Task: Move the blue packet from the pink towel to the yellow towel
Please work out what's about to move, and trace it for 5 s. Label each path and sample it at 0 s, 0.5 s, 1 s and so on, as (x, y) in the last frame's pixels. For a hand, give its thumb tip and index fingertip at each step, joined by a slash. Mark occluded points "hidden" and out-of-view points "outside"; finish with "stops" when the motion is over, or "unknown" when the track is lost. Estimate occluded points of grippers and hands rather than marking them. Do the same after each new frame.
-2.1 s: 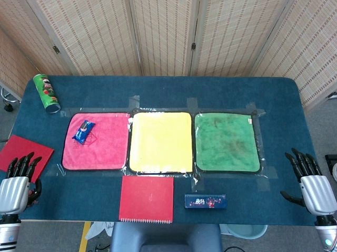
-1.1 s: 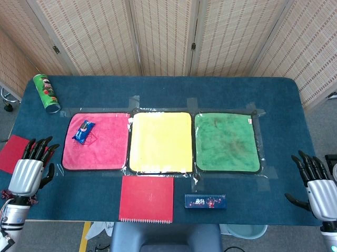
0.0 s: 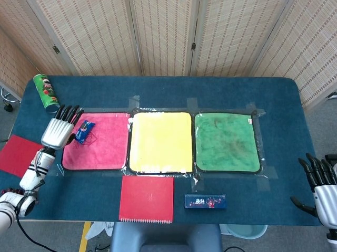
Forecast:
blue snack packet: (84, 132) (84, 132) (84, 132) (84, 132) (86, 132) (94, 130) (101, 129) (101, 129) (101, 129) (104, 130) (109, 129)
left robot hand: (74, 135)/(83, 110) (69, 132)/(79, 109) (71, 133)/(81, 111) (78, 130)/(83, 112) (85, 128)/(88, 113) (94, 129)/(104, 113) (99, 130)/(113, 111) (95, 129)/(106, 110) (95, 130)/(104, 111) (101, 130)/(113, 112) (110, 132)/(123, 114)

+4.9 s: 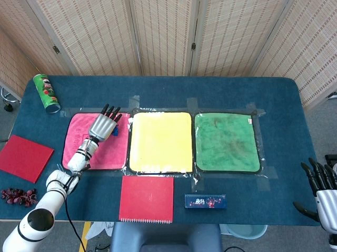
blue snack packet: (109, 129) (108, 129) (108, 129) (109, 130) (111, 136) (115, 144) (114, 144) (114, 144) (114, 144) (124, 145) (138, 148)
left robot hand: (108, 131)/(122, 114) (117, 133)/(129, 113) (104, 135)/(115, 116) (103, 137)/(112, 121) (110, 143)/(118, 131) (112, 149)/(123, 136) (104, 140)/(114, 122) (103, 140)/(112, 124) (102, 141)/(113, 123) (114, 142)/(127, 124) (130, 144)/(145, 124)

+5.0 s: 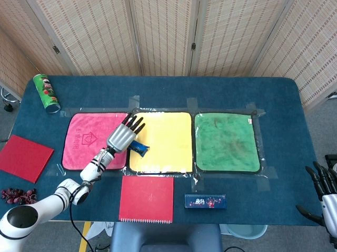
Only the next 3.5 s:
blue snack packet: (138, 148) (141, 149) (142, 150) (143, 151) (149, 151) (157, 153) stops
left robot hand: (130, 144)/(145, 124) (131, 143)/(146, 124) (131, 147)/(144, 132) (134, 148)/(147, 132) (143, 147)/(157, 130) (153, 147)/(168, 130) (148, 144)/(161, 122) (133, 138)/(142, 111)

